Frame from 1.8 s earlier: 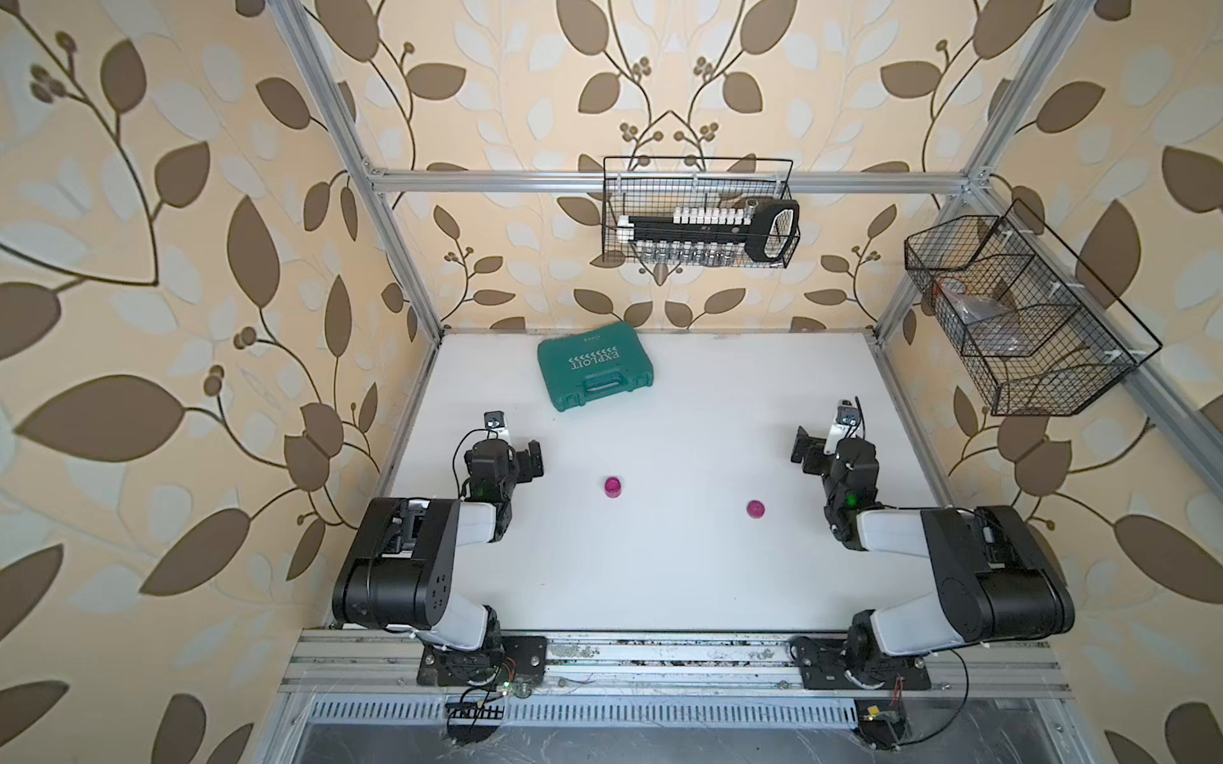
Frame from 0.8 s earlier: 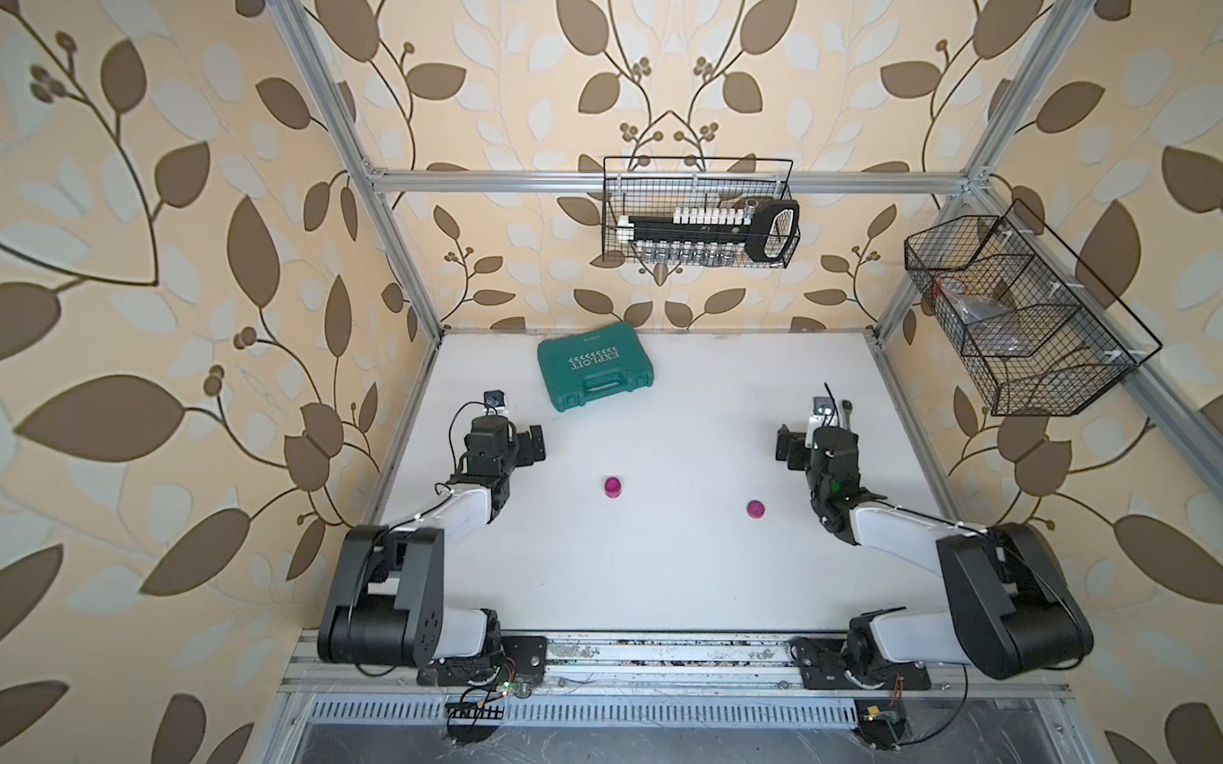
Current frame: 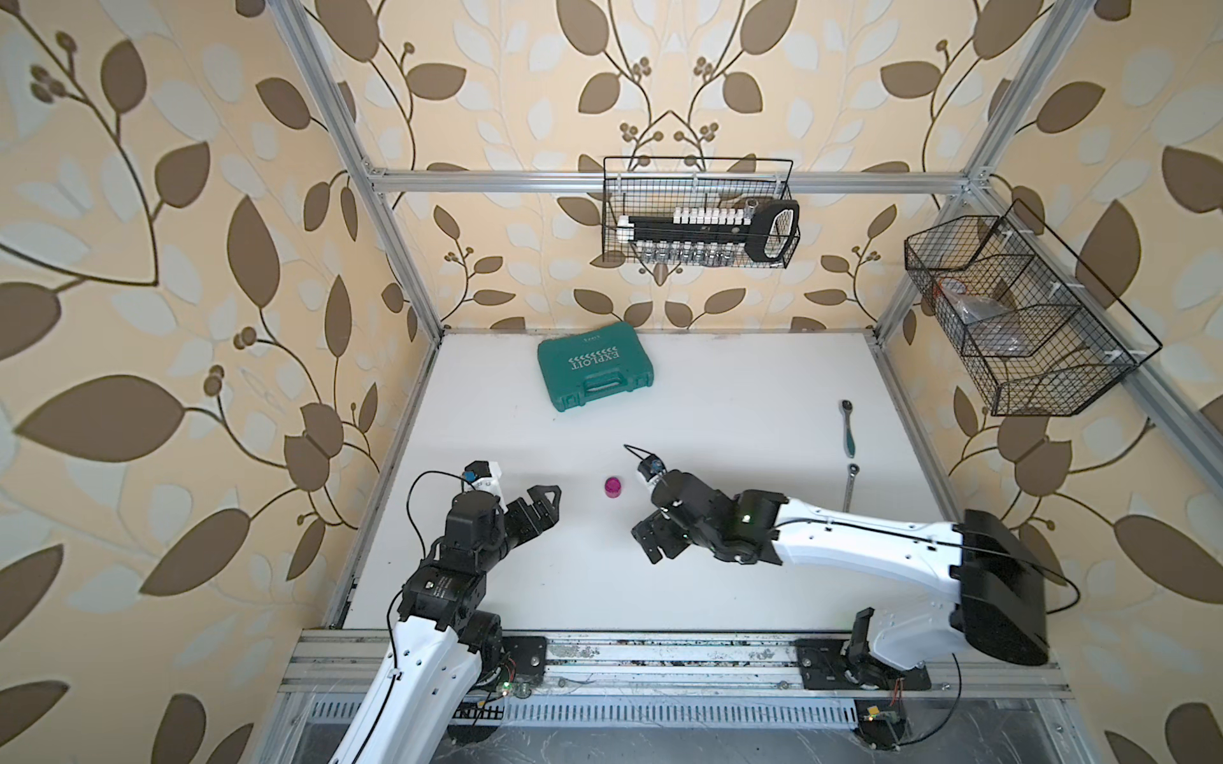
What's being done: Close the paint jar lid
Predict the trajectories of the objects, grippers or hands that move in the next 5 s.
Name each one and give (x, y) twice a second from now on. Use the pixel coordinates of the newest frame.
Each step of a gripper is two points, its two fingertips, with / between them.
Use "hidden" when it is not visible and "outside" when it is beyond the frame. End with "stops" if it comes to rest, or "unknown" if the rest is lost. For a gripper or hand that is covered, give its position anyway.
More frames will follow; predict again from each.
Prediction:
magenta paint jar: (613, 487) hidden hidden hidden hidden hidden hidden (675, 470) (670, 490) (660, 498) (655, 500)
robot's left gripper: (519, 512)/(557, 491) (523, 514)/(561, 495) (527, 513)/(565, 497) (528, 514)/(567, 499) (527, 515)/(567, 499) (529, 512)/(568, 498) (585, 487)/(617, 492) (647, 481)/(671, 519) (645, 478)/(673, 523) (650, 486)/(672, 524) (654, 493)/(666, 514)
robot's right gripper: (637, 531)/(676, 501) (605, 524)/(638, 500) (609, 495)/(632, 482) (602, 487)/(618, 478) (606, 487)/(619, 480) (611, 485)/(622, 478) (650, 455)/(662, 450) (673, 461)/(684, 456) (669, 485)/(679, 479) (655, 492)/(665, 486) (651, 492)/(660, 487)

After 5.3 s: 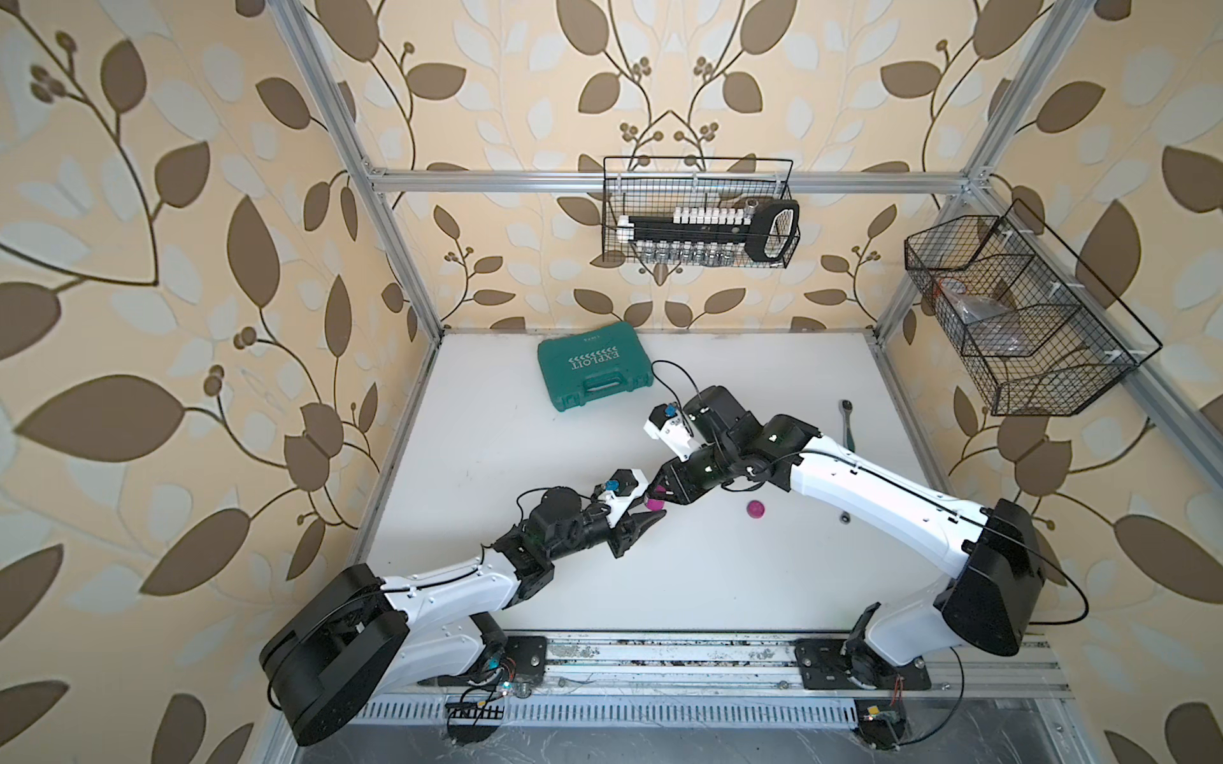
robot's right gripper: (650, 493)/(659, 488) (647, 497)/(655, 492) (646, 497)/(654, 492) (646, 494)/(654, 490) (642, 496)/(660, 486) (721, 469)/(751, 461) (741, 510)/(774, 504) (748, 512)/(776, 508) (748, 509)/(769, 506) (751, 510)/(765, 508) (722, 484)/(734, 480)

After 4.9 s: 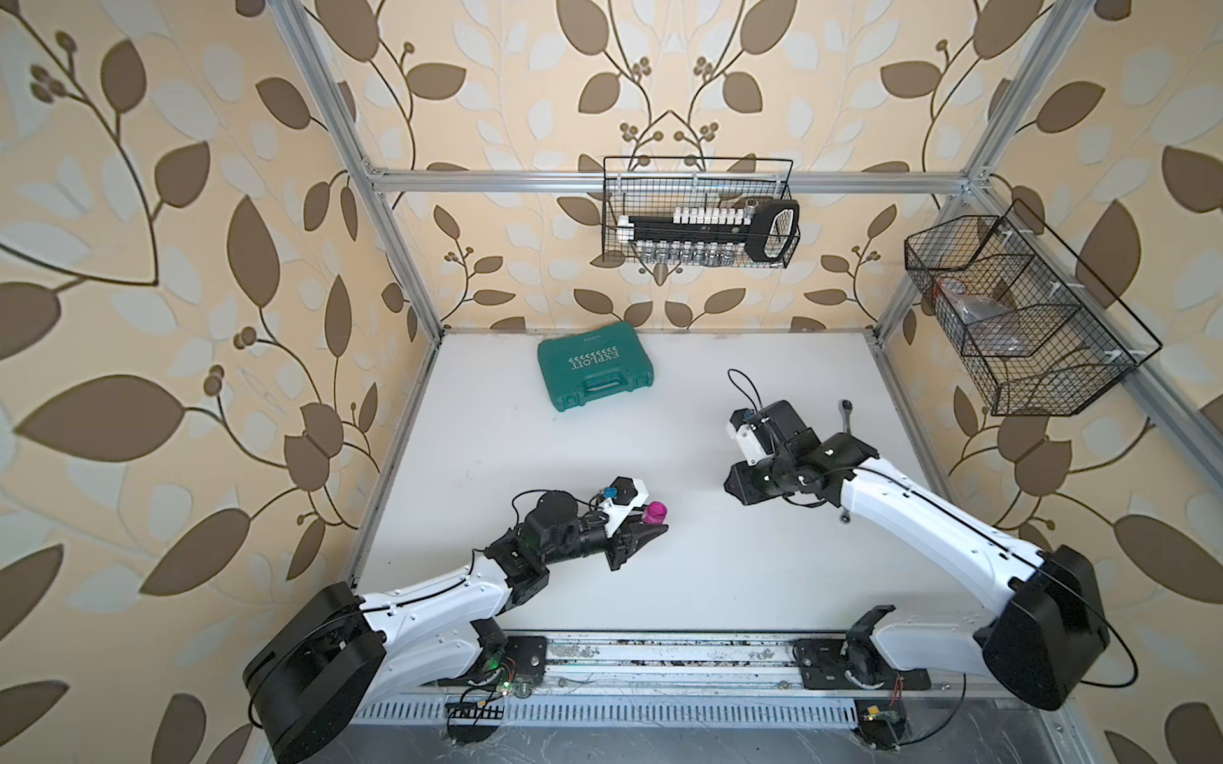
magenta paint jar: (654, 514) (657, 520) (657, 521) (657, 523) (659, 525) (659, 526) (658, 531) (659, 542) stops
magenta jar lid: hidden (696, 512) (678, 527) (669, 521) (669, 517) (668, 515) (664, 523) (665, 537) stops
robot's left gripper: (659, 512)/(666, 527) (662, 518)/(669, 534) (663, 520)/(669, 535) (664, 522)/(670, 537) (664, 522)/(670, 537) (665, 523)/(671, 538) (663, 526)/(669, 541) (664, 540)/(669, 555) (664, 552)/(668, 567) (659, 546)/(664, 560) (653, 542)/(660, 556)
robot's right gripper: (729, 487)/(742, 483) (688, 514)/(697, 507) (671, 531)/(679, 523) (662, 524)/(670, 516) (663, 516)/(672, 509) (661, 520)/(669, 512) (659, 524)/(666, 517) (658, 542)/(665, 532) (660, 554)/(665, 543) (652, 547)/(660, 538) (649, 553)/(663, 543)

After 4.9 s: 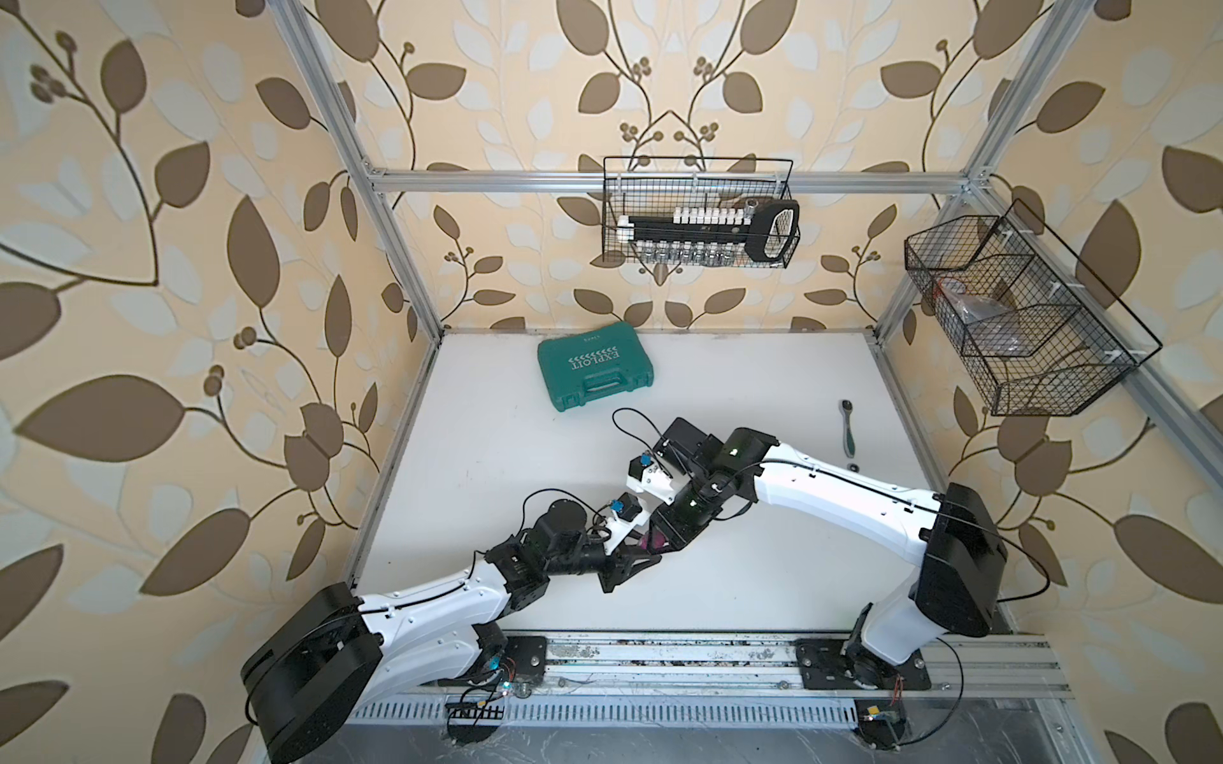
robot's left gripper: (654, 545)/(660, 558) (659, 532)/(665, 546) (662, 526)/(668, 541) (665, 523)/(671, 538) (665, 523)/(671, 538) (665, 523)/(671, 537) (665, 523)/(671, 537) (665, 522)/(671, 537) (665, 523)/(671, 537) (664, 528)/(670, 543) (666, 545)/(670, 560)
robot's right gripper: (649, 552)/(661, 542) (651, 546)/(667, 535) (652, 541)/(670, 530) (660, 523)/(679, 512) (666, 522)/(685, 512) (658, 528)/(677, 519) (657, 527)/(671, 520) (656, 524)/(672, 517) (659, 524)/(671, 518) (658, 529)/(668, 522) (661, 546)/(667, 536)

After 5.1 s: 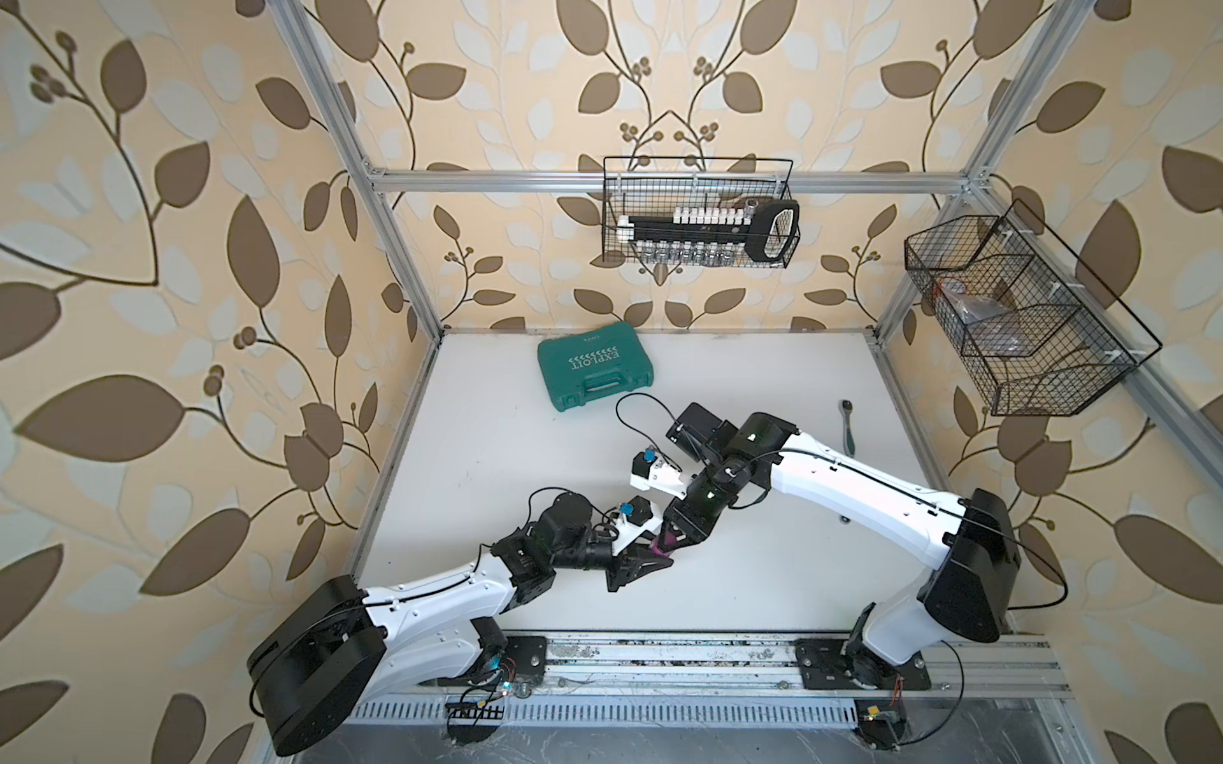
magenta paint jar: (663, 544) (665, 550) (665, 550) (667, 542) (672, 532) (673, 526) (675, 520) stops
magenta jar lid: (667, 541) (670, 548) (669, 546) (670, 538) (676, 528) (676, 522) (678, 516) stops
robot's left gripper: (668, 546)/(671, 562) (670, 555)/(672, 571) (669, 554)/(672, 569) (670, 542)/(673, 557) (679, 528)/(683, 544) (680, 527)/(685, 542) (681, 520)/(686, 535) (681, 516)/(684, 530) stops
robot's right gripper: (662, 548)/(668, 538) (665, 558)/(670, 547) (664, 556)/(670, 547) (661, 553)/(674, 541) (659, 519)/(676, 509) (687, 495)/(700, 489) (706, 504)/(718, 495) (695, 512)/(711, 480) (688, 513)/(686, 474) (687, 522)/(679, 484) (684, 525)/(676, 491)

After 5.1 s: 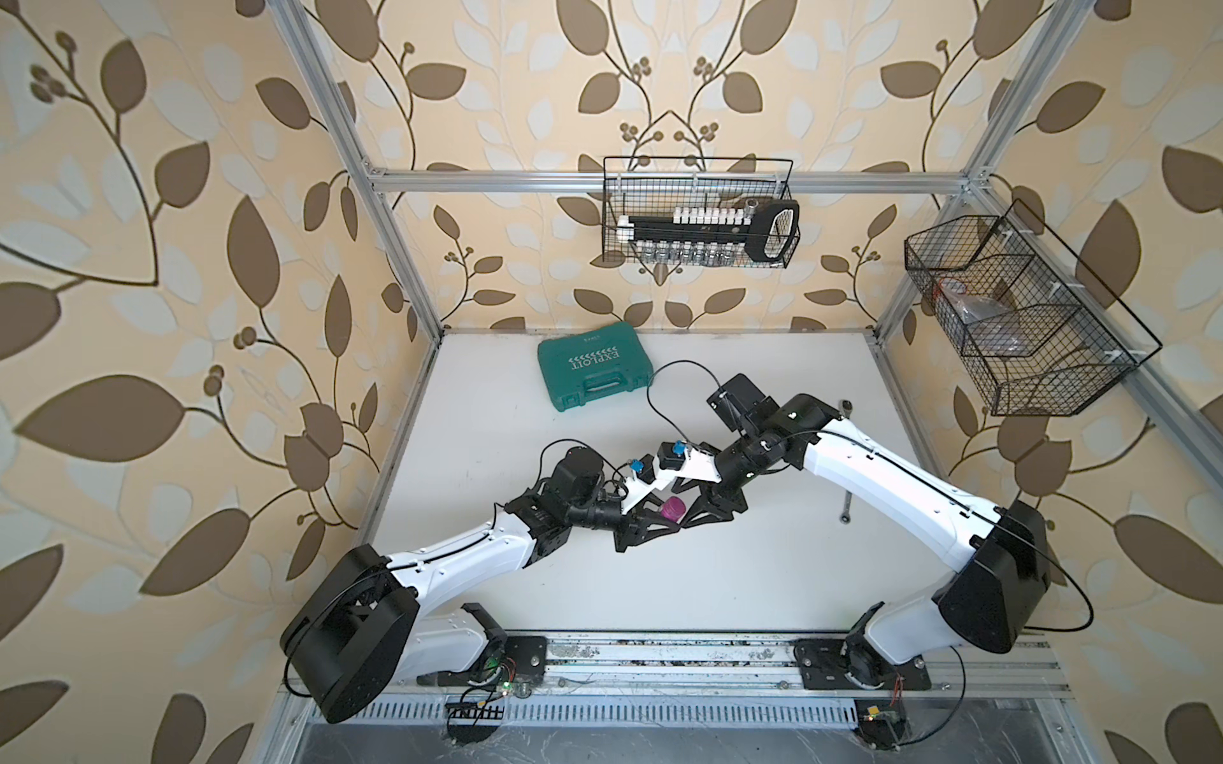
robot's right gripper: (682, 524)/(675, 493) (680, 525)/(674, 492) (678, 525)/(671, 488) (677, 525)/(670, 488) (676, 523)/(669, 488) (674, 521)/(670, 494) (667, 517)/(666, 499) (660, 510)/(662, 498) (650, 512)/(661, 499) (679, 485)/(692, 463) (681, 514)/(679, 478)

